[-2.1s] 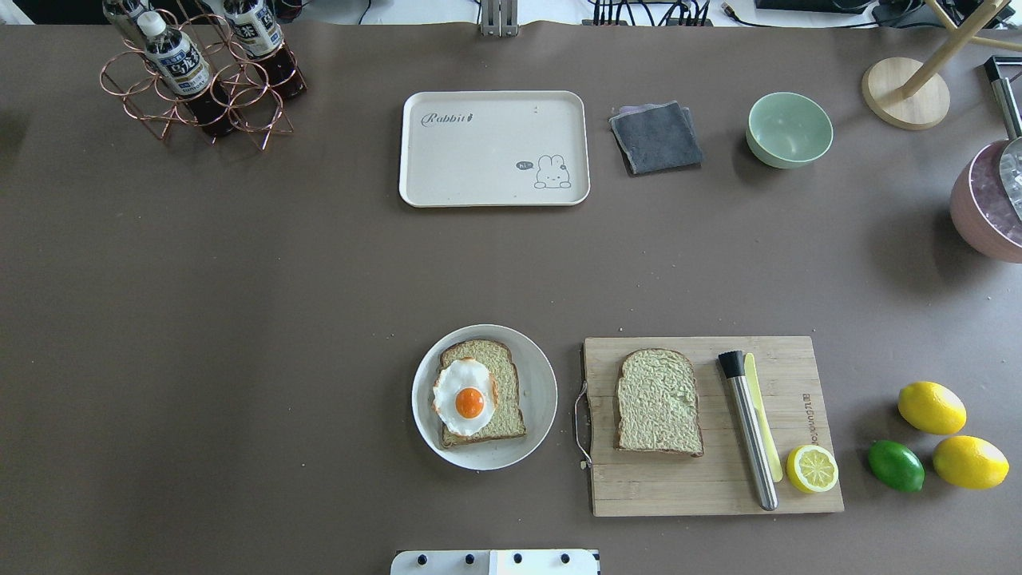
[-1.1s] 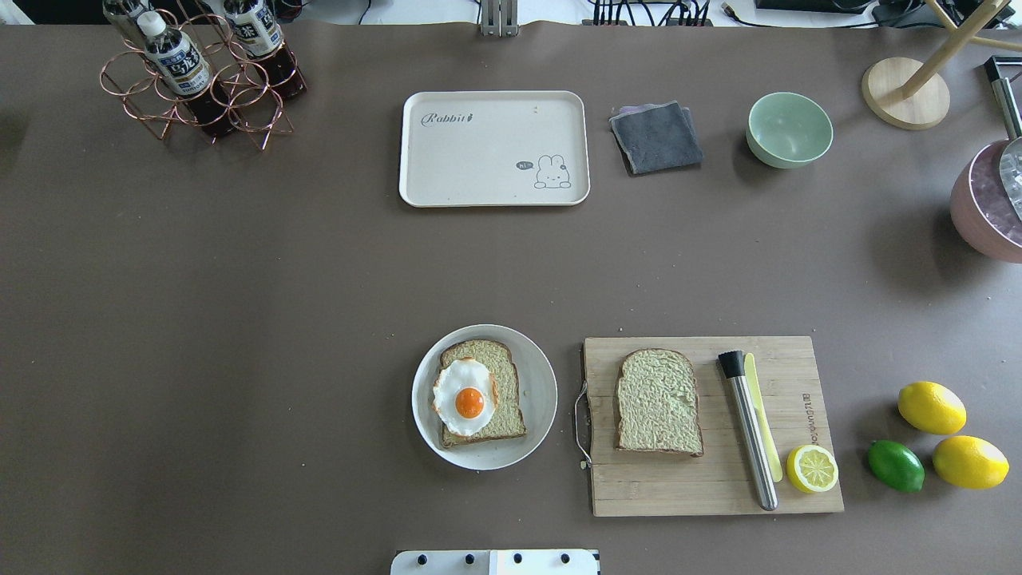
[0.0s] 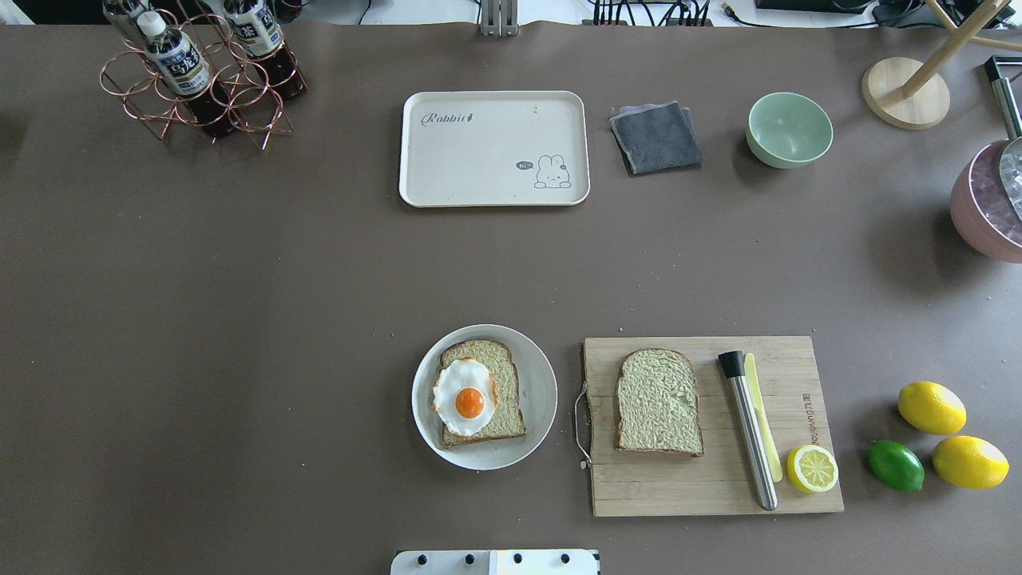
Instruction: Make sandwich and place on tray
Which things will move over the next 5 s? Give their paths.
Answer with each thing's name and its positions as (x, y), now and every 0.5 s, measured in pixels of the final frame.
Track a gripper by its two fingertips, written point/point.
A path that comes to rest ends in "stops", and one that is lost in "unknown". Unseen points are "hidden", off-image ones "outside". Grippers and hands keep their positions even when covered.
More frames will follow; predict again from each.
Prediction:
robot's right gripper: outside outside outside outside outside outside outside outside outside outside (997, 155)/outside

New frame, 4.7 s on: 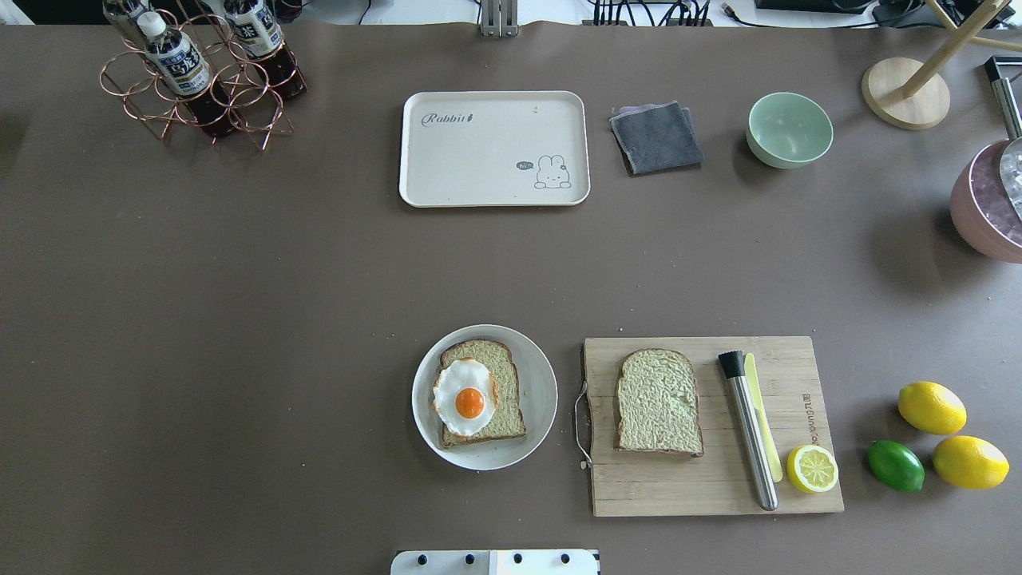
robot's left gripper: outside outside/(29, 174) (87, 193)/(146, 172) (168, 234)/(226, 217) (253, 290)/(310, 276) (288, 332)/(340, 313) (276, 353)/(324, 333) stops
robot's right gripper: outside (938, 157)/(1004, 162) (818, 188)/(879, 199) (753, 230)/(812, 243) (716, 259)/(774, 273) (706, 270)/(764, 285) (681, 288)/(736, 299) (653, 344)/(707, 349) (655, 380)/(710, 381) (655, 399)/(710, 398) (656, 403)/(710, 401)

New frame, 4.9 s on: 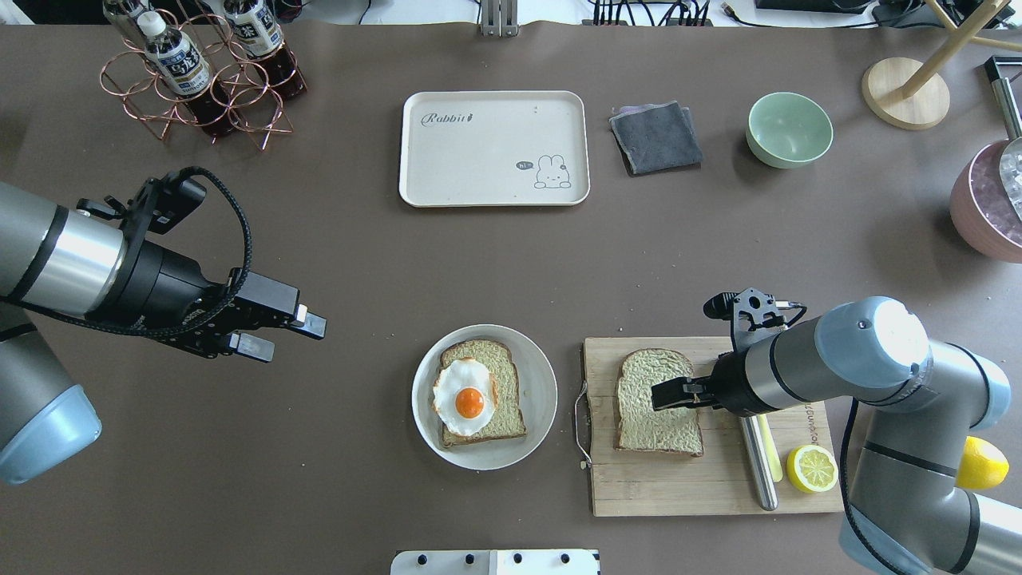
plain bread slice: (658, 402) (656, 401) (650, 395) (629, 384) (582, 378) (541, 380) (501, 382) (486, 371) (486, 371) (485, 375) (480, 380)
robot's right gripper: (656, 402)/(710, 401) (662, 403)/(695, 402) (670, 394)/(677, 394) (654, 383)/(661, 383) (597, 377)/(603, 377) (537, 388)/(544, 387) (519, 378)/(525, 377) (507, 366)/(514, 365) (511, 366)/(518, 365) (506, 370)/(513, 369) (499, 375)/(509, 373)

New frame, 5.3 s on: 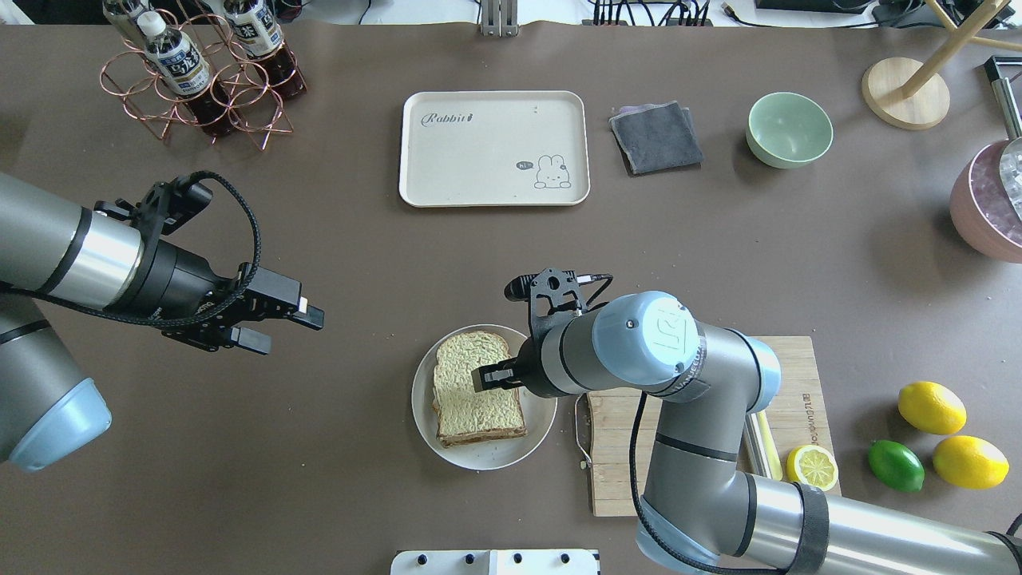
robot's left gripper: (273, 345)/(321, 322) (274, 343)/(323, 320) (279, 341)/(327, 318) (291, 340)/(340, 319) (312, 352)/(360, 334) (339, 372)/(382, 359) (362, 394)/(399, 385) (385, 408)/(418, 401) (405, 410)/(426, 406) (417, 407)/(433, 404) (425, 402)/(427, 401)
robot's right gripper: (485, 379)/(519, 373) (477, 369)/(535, 359) (510, 337)/(568, 330) (581, 275)/(637, 277) (652, 250)/(702, 260) (688, 238)/(735, 253) (697, 236)/(745, 251) (698, 236)/(745, 252) (697, 235)/(744, 251) stops

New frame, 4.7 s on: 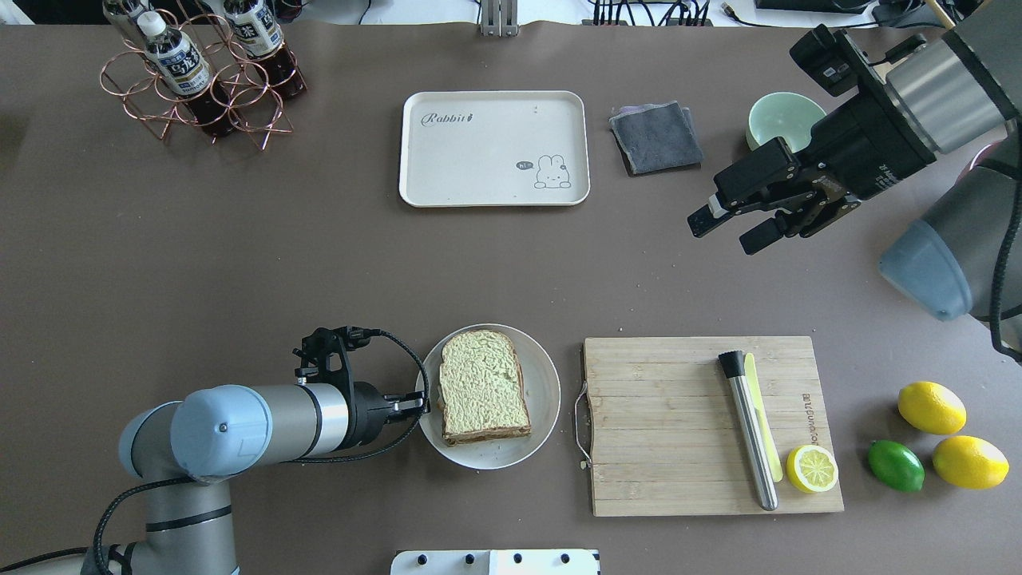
plain bread slice: (482, 383) (487, 384) (492, 358) (499, 327) (504, 283) (493, 245) (498, 206) (490, 149) (487, 113) (491, 115) (498, 126)
round white plate: (487, 396) (491, 394) (495, 368) (502, 336) (506, 291) (494, 256) (498, 215) (490, 157) (486, 121) (490, 123) (496, 135)
bread slice with egg topping: (485, 391) (488, 391) (493, 366) (501, 337) (507, 295) (496, 259) (501, 220) (494, 164) (490, 129) (493, 131) (499, 141)
fried egg: hidden hidden hidden (483, 340) (488, 298) (478, 262) (483, 223) (479, 167) (477, 133) (481, 134) (487, 143)
robot's left gripper: (423, 405)/(430, 403) (425, 401)/(427, 400) (425, 385)/(427, 384) (439, 349)/(441, 348) (439, 313)/(441, 311) (429, 280)/(431, 278) (439, 243)/(440, 241) (449, 192)/(450, 190) (434, 154)/(435, 152) (444, 162)/(446, 160) (450, 171)/(452, 169)
robot's right gripper: (692, 231)/(740, 247) (691, 229)/(739, 246) (692, 230)/(740, 246) (694, 213)/(743, 230) (697, 174)/(746, 194) (703, 124)/(752, 150) (710, 107)/(759, 135) stops

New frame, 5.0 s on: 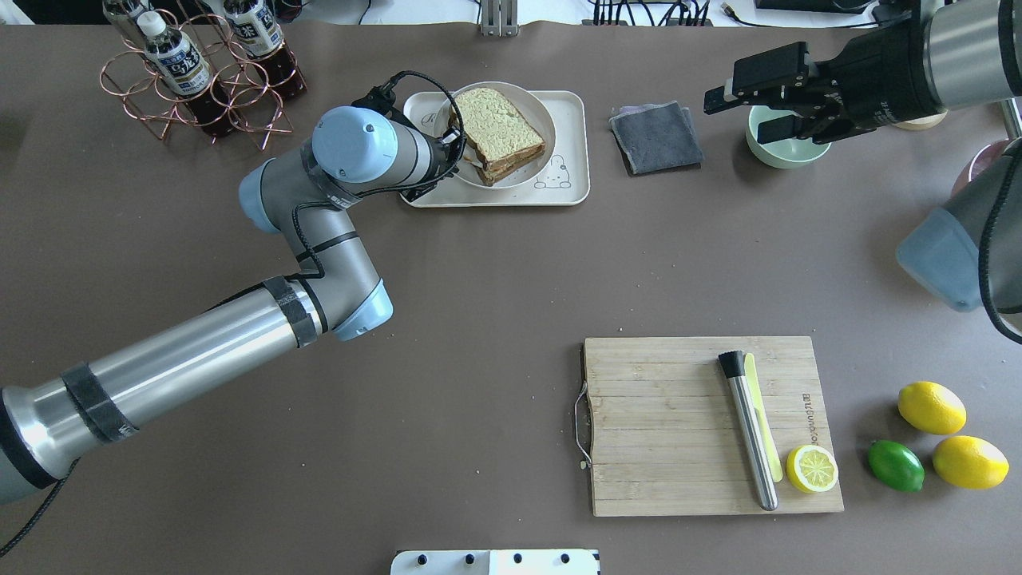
robot's left gripper: (450, 171)/(452, 169) (439, 181)/(460, 159) (421, 176)/(457, 138) (396, 172)/(435, 133) (350, 185)/(392, 143) (288, 199)/(333, 158) (157, 202)/(209, 174) (4, 177)/(71, 165) outside outside outside
robot's right gripper: (707, 105)/(756, 133) (706, 105)/(755, 133) (705, 104)/(754, 132) (703, 103)/(753, 131) (714, 97)/(763, 125) (769, 90)/(817, 114) (865, 140)/(917, 144) (1009, 194)/outside outside outside outside

